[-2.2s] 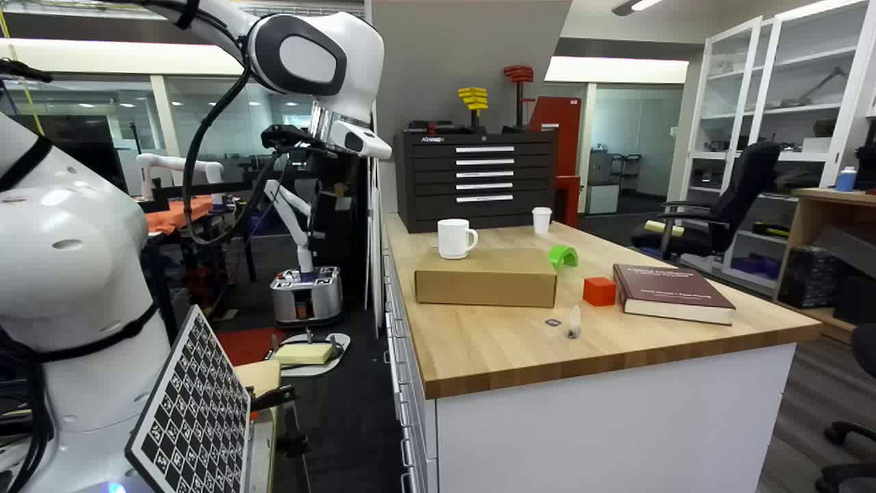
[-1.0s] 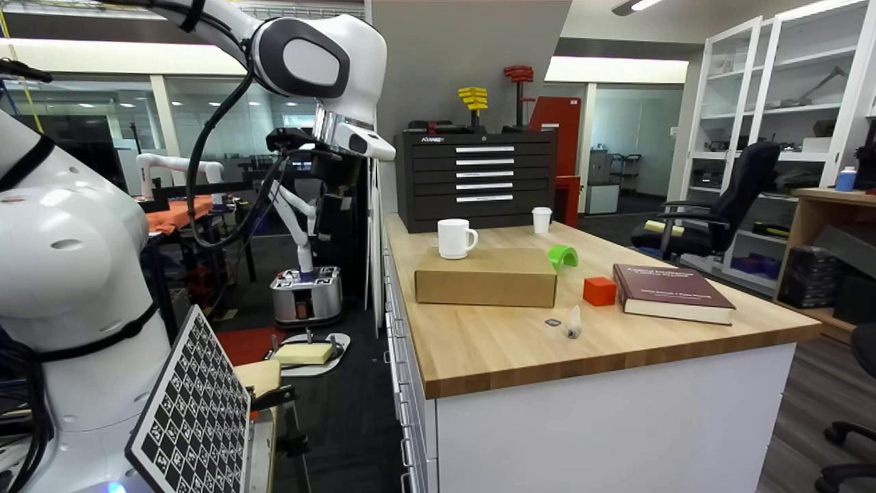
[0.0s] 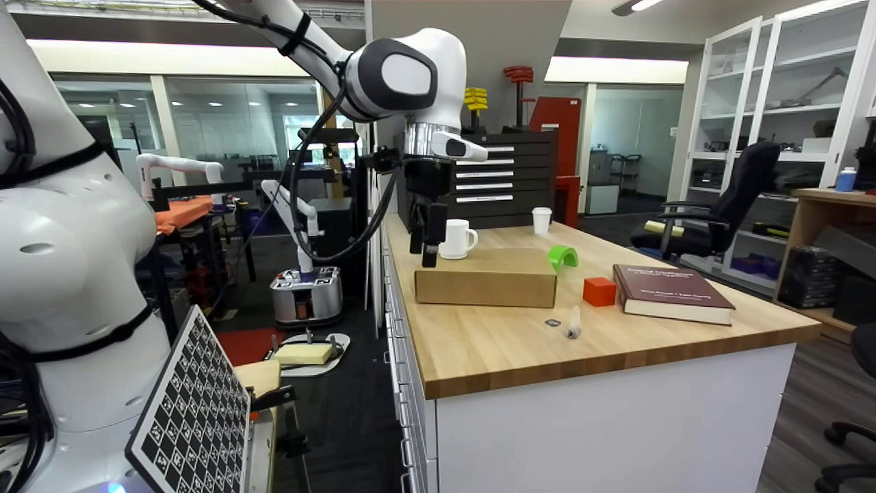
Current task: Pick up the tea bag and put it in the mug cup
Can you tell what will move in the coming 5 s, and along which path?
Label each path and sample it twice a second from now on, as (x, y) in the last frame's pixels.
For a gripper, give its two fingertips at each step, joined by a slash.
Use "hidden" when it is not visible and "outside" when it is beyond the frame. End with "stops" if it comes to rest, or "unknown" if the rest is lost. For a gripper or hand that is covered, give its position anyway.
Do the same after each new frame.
gripper: (429, 266)/(416, 254) (476, 276)/(459, 263) (516, 277)/(495, 265) (534, 275)/(504, 262) (530, 281)/(492, 268) (564, 301)/(520, 287) (571, 320)/(528, 306) (587, 286)/(542, 278) (577, 294)/(532, 285) (570, 321)/(527, 309) (577, 313)/(533, 303)

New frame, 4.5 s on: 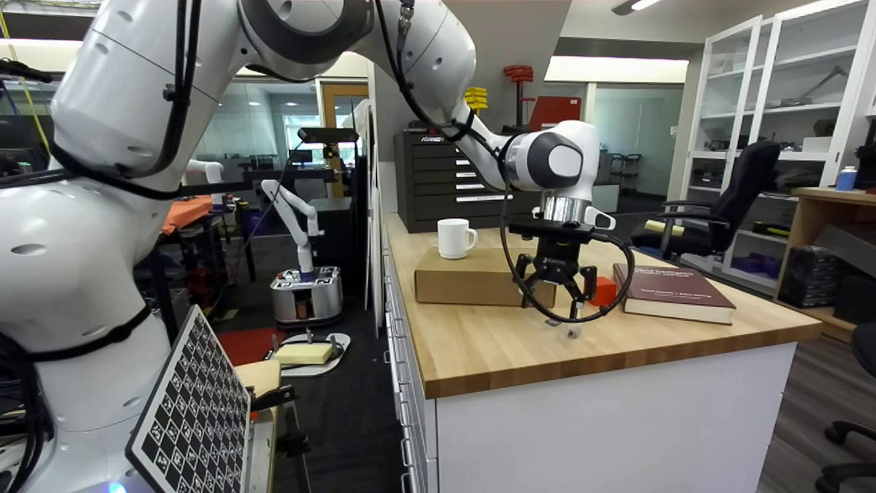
tea bag: (572, 323) (572, 323) (572, 323) (572, 323) (572, 323) (572, 323) (572, 323) (569, 320) (558, 310) (548, 300) (534, 282)
gripper: (570, 321)/(527, 309) (577, 312)/(533, 302) (587, 311)/(541, 303) (592, 308)/(547, 302) (598, 311)/(551, 304) (600, 313)/(553, 306) (590, 317)/(563, 313) (576, 317)/(574, 317) (576, 318)/(574, 318) (554, 301)/(552, 301) (531, 256)/(530, 256)

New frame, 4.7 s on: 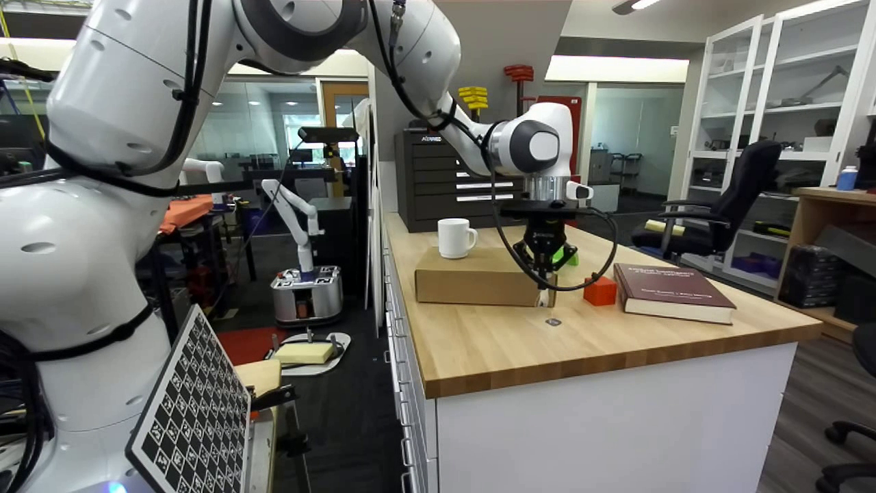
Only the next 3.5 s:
tea bag: (545, 297) (529, 275) (514, 252) (499, 232) (487, 223) (471, 212) (456, 212) hidden
gripper: (543, 289)/(542, 288) (526, 240)/(524, 240) (511, 223)/(510, 223) (497, 223)/(496, 223) (487, 214)/(486, 214) (471, 201)/(469, 201) (455, 205)/(454, 205) (462, 205)/(450, 203)

